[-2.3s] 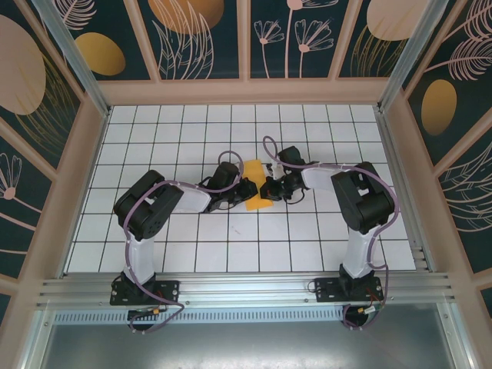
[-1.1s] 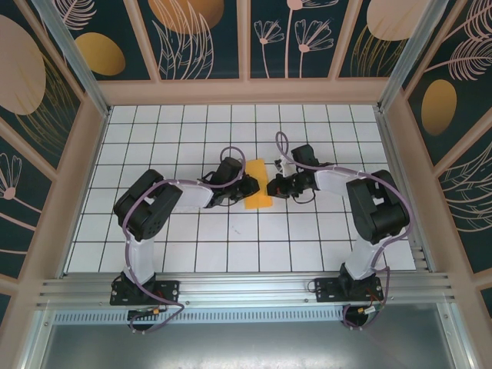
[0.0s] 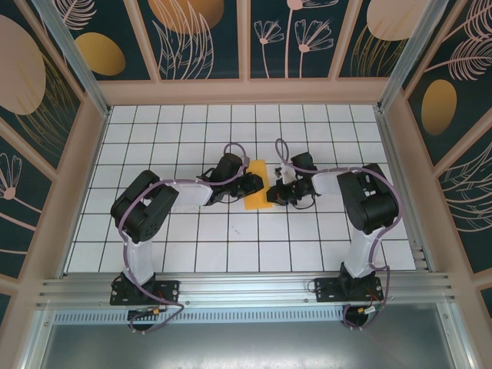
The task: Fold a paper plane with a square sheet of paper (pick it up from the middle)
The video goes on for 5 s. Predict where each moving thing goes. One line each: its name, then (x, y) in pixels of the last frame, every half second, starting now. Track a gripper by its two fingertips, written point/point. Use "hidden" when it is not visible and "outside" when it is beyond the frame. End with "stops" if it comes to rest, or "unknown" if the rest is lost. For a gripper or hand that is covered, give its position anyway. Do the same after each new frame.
robot's left gripper: (259, 187)/(263, 185) (258, 191)/(261, 190) (258, 191)/(261, 190) (258, 191)/(261, 190) (258, 191)/(261, 190) (258, 179)/(262, 177) (250, 185)/(253, 184) (249, 192)/(252, 191) (250, 193)/(252, 191) (250, 193)/(252, 191) (246, 186)/(249, 184)
robot's right gripper: (265, 201)/(265, 201) (265, 201)/(265, 201) (266, 203)/(266, 204) (268, 205)/(268, 205) (268, 205)/(268, 206) (270, 192)/(276, 193) (266, 184)/(274, 186) (264, 183)/(271, 185) (263, 184)/(269, 185) (260, 187)/(264, 188) (265, 183)/(266, 183)

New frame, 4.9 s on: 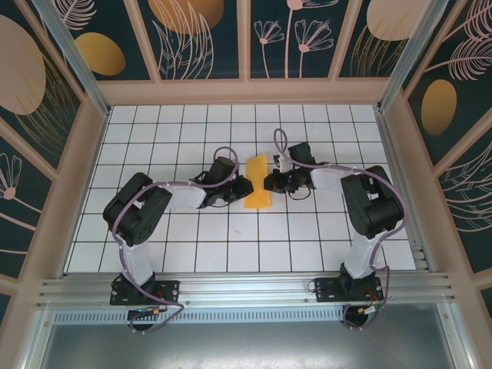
orange paper sheet: (258, 181) (286, 168) (273, 200) (264, 207) (261, 210) (262, 210) (261, 211) (261, 212) stops
robot's left gripper: (249, 190)/(252, 189) (218, 171)/(224, 168) (190, 173)/(195, 169) (194, 179)/(199, 175) (243, 193)/(245, 192) (251, 206)/(252, 205) (250, 209)/(251, 208) (250, 207)/(253, 206) (247, 209)/(250, 208) (246, 210)/(249, 209) (245, 212)/(248, 211)
robot's right gripper: (263, 187)/(264, 187) (287, 176)/(288, 176) (268, 207)/(273, 204) (241, 220)/(254, 215) (275, 200)/(287, 202) (275, 214)/(285, 216) (273, 217)/(284, 219) (271, 220)/(281, 221) (269, 213)/(280, 215) stops

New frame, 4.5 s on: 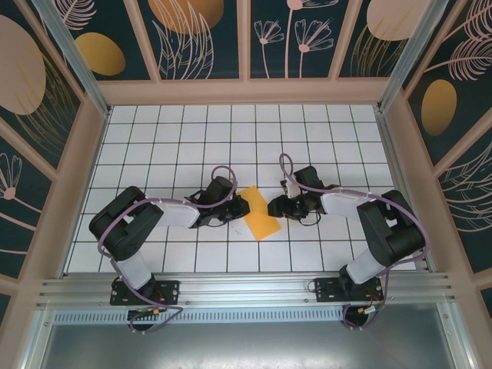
orange paper sheet: (258, 213) (257, 212) (256, 213) (256, 213) (256, 207) (256, 204) (256, 204) (255, 204) (247, 203) (243, 203) (242, 204)
robot's left gripper: (246, 210)/(249, 209) (245, 212)/(248, 211) (246, 212)/(248, 211) (246, 211)/(249, 210) (251, 213)/(259, 214) (256, 222)/(270, 229) (260, 220)/(271, 227) (264, 222)/(265, 222) (257, 222)/(257, 222) (250, 220)/(250, 220) (246, 222)/(247, 222)
robot's right gripper: (268, 213)/(278, 215) (267, 214)/(277, 215) (266, 221)/(275, 222) (270, 221)/(271, 221) (269, 217)/(270, 217) (269, 215)/(269, 215) (269, 215)/(270, 215) (268, 213)/(270, 214) (269, 203)/(274, 206) (268, 199)/(271, 200) (247, 189)/(248, 189)

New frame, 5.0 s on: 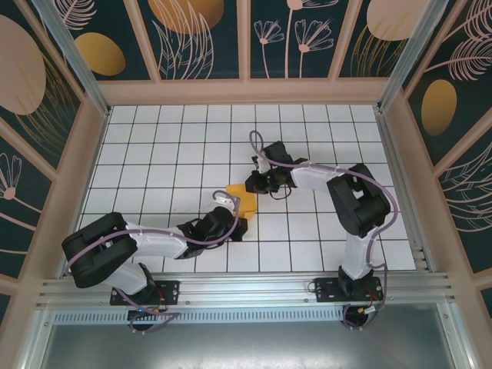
robot's left gripper: (246, 222)/(247, 222) (242, 218)/(243, 218) (241, 217)/(241, 217) (237, 216)/(238, 216) stops

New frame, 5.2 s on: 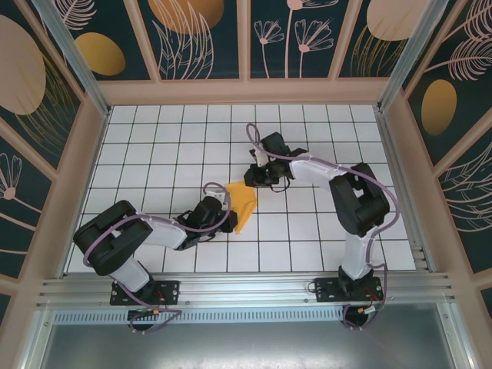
robot's right gripper: (246, 183)/(250, 183) (241, 206)/(242, 206) (243, 214)/(244, 214) (246, 204)/(247, 204) (251, 208)/(251, 209) (253, 201)/(254, 201) (254, 202)/(255, 203) (247, 210)/(248, 210) (247, 212)/(248, 212) (246, 220)/(246, 220) (242, 219)/(243, 219)

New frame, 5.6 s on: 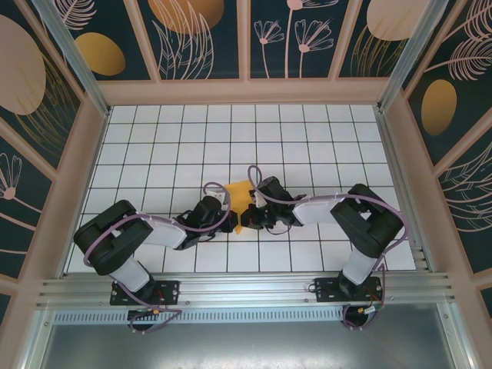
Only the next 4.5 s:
robot's right gripper: (240, 224)/(241, 224) (240, 226)/(241, 227) (240, 230)/(240, 230) (238, 229)/(239, 229) (238, 231)/(239, 231) (238, 231)/(238, 231) (238, 232)/(238, 232) (238, 232)/(238, 232) (241, 215)/(242, 216) (245, 208)/(245, 208)

